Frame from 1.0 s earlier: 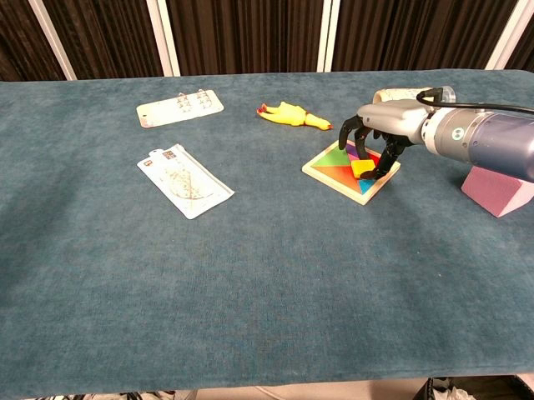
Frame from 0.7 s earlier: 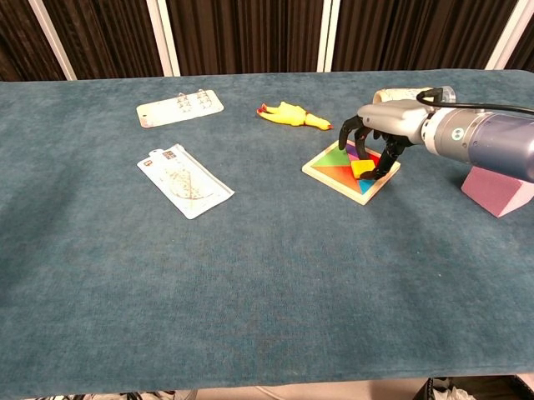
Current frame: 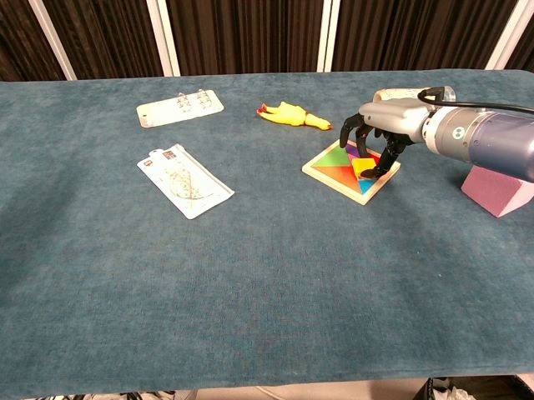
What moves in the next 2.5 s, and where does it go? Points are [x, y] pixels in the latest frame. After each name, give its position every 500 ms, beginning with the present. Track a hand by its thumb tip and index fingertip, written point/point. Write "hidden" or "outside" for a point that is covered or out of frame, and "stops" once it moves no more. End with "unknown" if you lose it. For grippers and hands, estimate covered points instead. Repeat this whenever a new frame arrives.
robot hand: [361, 175]/[364, 157] [364, 177]/[362, 162] [360, 172]/[351, 149] [451, 127]/[427, 71] outside outside

